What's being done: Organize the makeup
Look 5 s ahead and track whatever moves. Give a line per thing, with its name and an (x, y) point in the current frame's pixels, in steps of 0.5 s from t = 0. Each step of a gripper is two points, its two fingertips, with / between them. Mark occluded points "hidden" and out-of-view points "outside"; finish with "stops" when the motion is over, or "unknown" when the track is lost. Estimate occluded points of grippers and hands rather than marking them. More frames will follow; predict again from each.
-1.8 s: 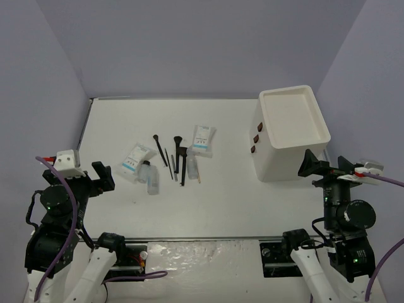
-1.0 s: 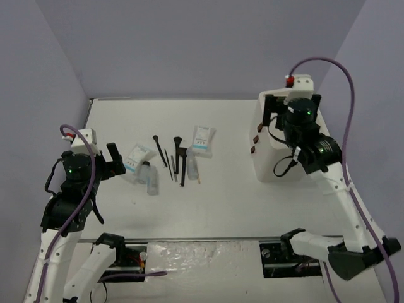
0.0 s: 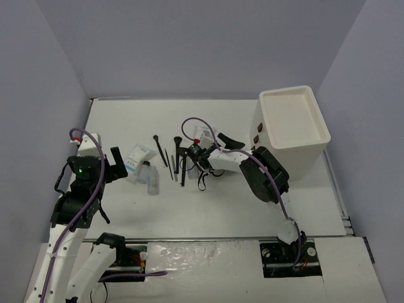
white drawer with brown pull: (271, 151) (271, 151) (271, 151) (271, 151) (270, 151) (257, 152) (247, 152) stops
robot's right gripper: (236, 155)/(244, 144) (249, 154)/(253, 148) (252, 153)/(255, 148) (253, 150)/(254, 148) (251, 149)/(251, 149) (235, 151)/(235, 151) (224, 151)/(224, 151) (200, 158)/(211, 149) (181, 159)/(196, 154) (186, 164)/(198, 161) (189, 166)/(195, 165)

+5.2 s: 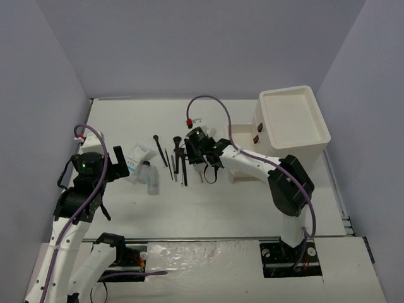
clear plastic bottle: (198, 157) hidden hidden hidden hidden (239, 152) (239, 152) (239, 152) (239, 152) (241, 153) (254, 156)
clear plastic bottle: (153, 181) (153, 181) (153, 181) (153, 181) (153, 181) (153, 181) (171, 166) (191, 150) (211, 134) (235, 136) (234, 147)
robot's left gripper: (98, 166)/(123, 161) (98, 166)/(124, 161) (99, 166)/(124, 161) (106, 166)/(130, 163) (136, 177)/(157, 176) (145, 182)/(161, 180) (148, 184)/(160, 182) (153, 185)/(160, 184) (201, 144)/(208, 143) (234, 142)/(244, 141) (205, 136)/(225, 137)
robot's right gripper: (192, 157)/(199, 156) (232, 136)/(240, 135) (230, 145)/(245, 142) (207, 142)/(228, 138) (218, 144)/(241, 142) (232, 150)/(255, 149) (234, 153)/(257, 152) (236, 154)/(259, 153) (247, 151)/(270, 150) (256, 153)/(279, 152) (256, 155)/(280, 153)

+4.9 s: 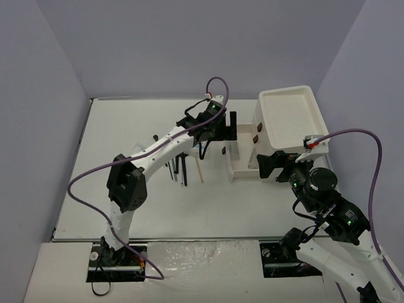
white drawer with brown pull: (245, 152) (245, 152) (245, 152) (245, 152) (245, 152) (245, 152) (245, 152) (245, 152) (245, 152) (245, 152) (255, 152)
small clear bottle with black cap: hidden (144, 172) (147, 171) (149, 171) (174, 161) (233, 137) (250, 159) stops
robot's left gripper: (218, 136)/(237, 136) (141, 162)/(160, 161) (138, 172)/(154, 171) (147, 173)/(154, 173) (164, 170)/(169, 169) (234, 139)/(239, 138) (227, 142)/(243, 140) (198, 146)/(216, 152) (201, 143)/(215, 153) (215, 148)/(225, 158) (230, 144)/(240, 156)
robot's right gripper: (257, 155)/(281, 153) (254, 157)/(278, 154) (252, 161)/(276, 157) (252, 162)/(276, 158) (252, 162)/(276, 158) (256, 160)/(280, 157) (259, 149)/(285, 146) (278, 100)/(304, 104) (309, 102)/(331, 112) (299, 107)/(319, 115) (294, 112)/(314, 119)

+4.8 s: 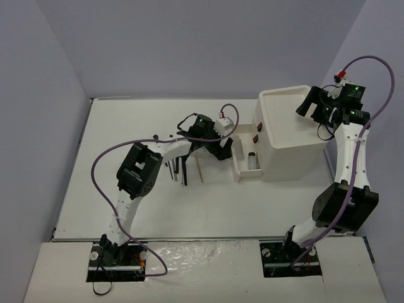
white drawer with brown pull: (251, 152) (261, 151) (271, 151) (267, 151) (265, 151) (265, 151) (270, 151) stops
robot's left gripper: (222, 145)/(232, 156) (240, 143)/(249, 155) (245, 142)/(255, 152) (224, 130)/(238, 140) (191, 125)/(211, 130) (129, 137)/(154, 136) (121, 151)/(146, 151) (119, 152)/(144, 151) (106, 158)/(131, 155) (104, 160)/(128, 156) (103, 160)/(128, 156)
robot's right gripper: (296, 110)/(315, 118) (293, 112)/(313, 118) (293, 112)/(313, 118) (287, 113)/(310, 116) (291, 107)/(318, 108) (244, 134)/(268, 129) (264, 137)/(288, 133) (248, 137)/(272, 129) (241, 146)/(252, 136) (249, 142)/(256, 133) (249, 141)/(254, 133)

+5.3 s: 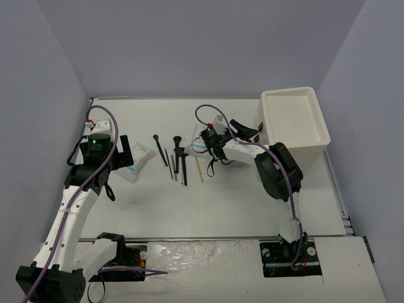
white drawer with brown pull: (276, 140) (276, 140) (276, 140) (272, 140) (263, 140) (257, 140) (252, 140) stops
robot's right gripper: (251, 140)/(256, 132) (254, 140)/(258, 134) (256, 139)/(257, 137) (253, 138)/(253, 138) (235, 138)/(235, 138) (230, 139)/(230, 139) (218, 142)/(221, 139) (189, 144)/(208, 135) (192, 162)/(202, 159) (196, 167)/(200, 166) (200, 169)/(200, 169)

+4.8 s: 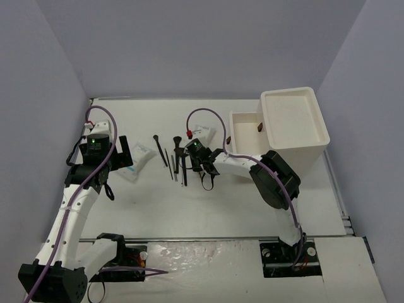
thin tan makeup pencil: (199, 169) (206, 167) (239, 138) (245, 140) (246, 141) (246, 141) (246, 141) (246, 141) hidden hidden (246, 141)
slim gray makeup pencil: (174, 168) (174, 168) (174, 168) (174, 168) (174, 168) hidden hidden hidden hidden (237, 145) (237, 145)
robot's right gripper: (197, 166)/(197, 166) (204, 174)/(204, 174) (238, 131)/(238, 131) (235, 128)/(246, 127) (185, 150)/(192, 148) (174, 174)/(178, 173) (174, 176)/(176, 175) (176, 175)/(177, 175) (220, 133)/(221, 133) (237, 141)/(246, 141) (198, 147)/(208, 145)

